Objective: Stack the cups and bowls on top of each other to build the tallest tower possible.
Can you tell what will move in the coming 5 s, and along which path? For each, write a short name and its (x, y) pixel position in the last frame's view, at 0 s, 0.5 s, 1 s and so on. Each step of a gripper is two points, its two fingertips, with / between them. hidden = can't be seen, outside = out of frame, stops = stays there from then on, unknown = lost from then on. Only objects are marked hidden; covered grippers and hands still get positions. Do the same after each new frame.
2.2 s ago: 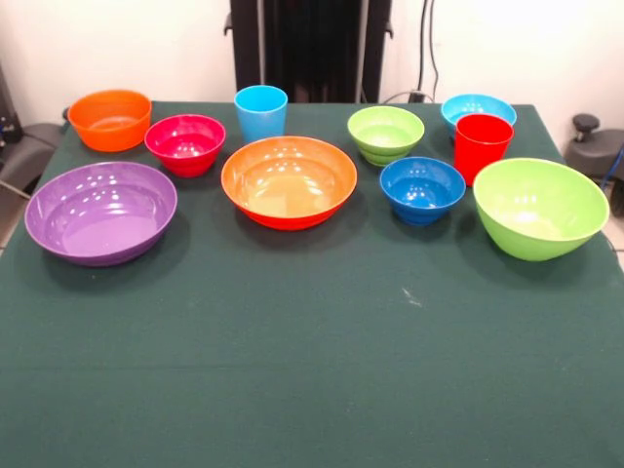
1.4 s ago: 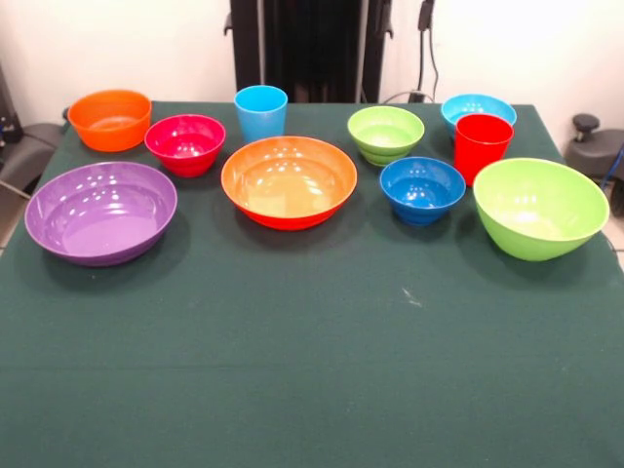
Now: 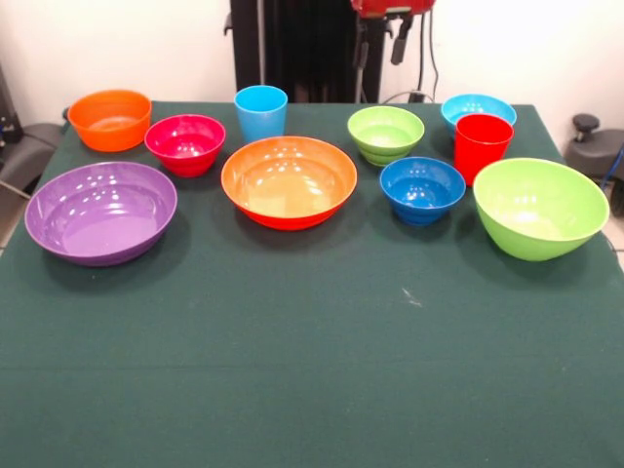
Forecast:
gripper: (396, 64)/(369, 67) (391, 79)/(364, 82) (379, 94)/(355, 97) (366, 103)/(343, 106) (361, 102)/(338, 104) (356, 112)/(334, 115) (350, 119)/(329, 122) (350, 124)/(329, 129) (355, 132)/(332, 138) (367, 133)/(345, 139) (372, 134)/(349, 141)

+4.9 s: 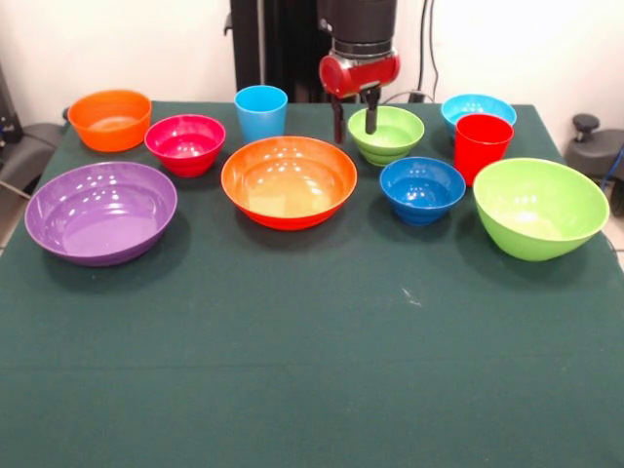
gripper: (371, 133)/(349, 141) (366, 135)/(343, 142) (338, 130)/(313, 137) (358, 125)/(334, 133) (361, 125)/(338, 133) (363, 125)/(339, 133) (371, 125)/(349, 134) stops

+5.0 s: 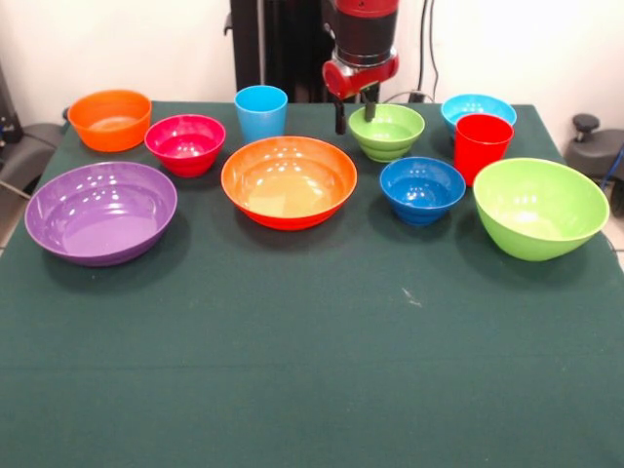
small green bowl: (386, 131) (386, 131) (382, 124) stops

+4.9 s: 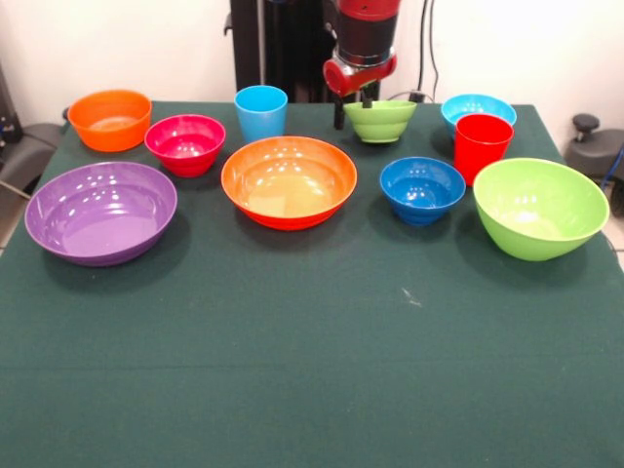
small green bowl: (380, 120) (380, 120) (384, 106) (386, 106) (385, 110) (375, 101) (361, 79) (349, 50) (359, 18) (359, 18) (345, 32)
gripper: (366, 116)/(347, 126) (366, 116)/(347, 126) (358, 118)/(357, 118) (359, 117)/(358, 117) (358, 117)/(358, 117) (343, 101)/(343, 101) (326, 75)/(326, 75) (314, 41)/(314, 41) (328, 13)/(328, 13) (323, 18)/(323, 18) (306, 38)/(306, 38)

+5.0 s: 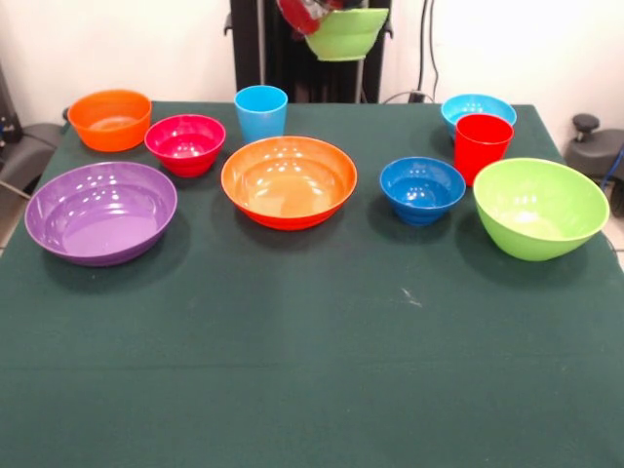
small green bowl: (345, 32) (358, 64) (383, 90) (399, 113) (415, 134) (421, 151) (402, 185) (375, 211) (357, 215) (349, 225) (344, 271)
gripper: (307, 34)/(307, 34) (322, 70)/(322, 70) (340, 89)/(340, 89) (358, 118)/(358, 118) (372, 140)/(372, 140) (378, 162)/(378, 162) (363, 197)/(363, 197) (332, 217)/(332, 217) (316, 220)/(316, 220) (312, 218)/(312, 218) (324, 208)/(299, 227)

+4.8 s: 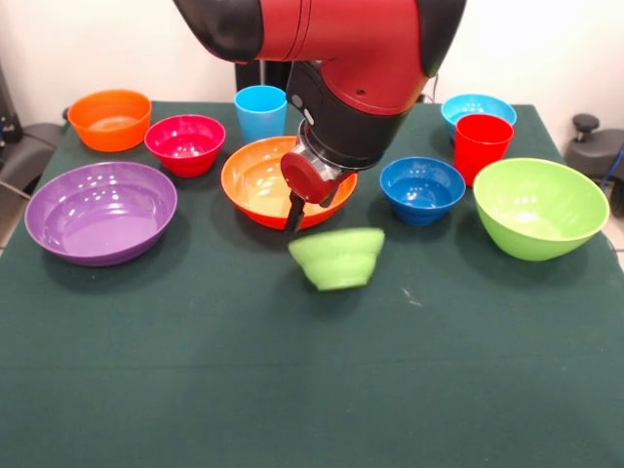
small green bowl: (337, 257) (354, 292) (339, 285) (338, 289) stops
gripper: (323, 208)/(300, 227) (325, 208)/(300, 227) (320, 196)/(295, 215) (305, 147)/(277, 163) (297, 104)/(267, 118) (337, 97)/(311, 113) (373, 88)/(348, 106) (390, 67)/(366, 85) (443, 82)/(423, 99) (477, 98)/(459, 116) (458, 101)/(438, 117)

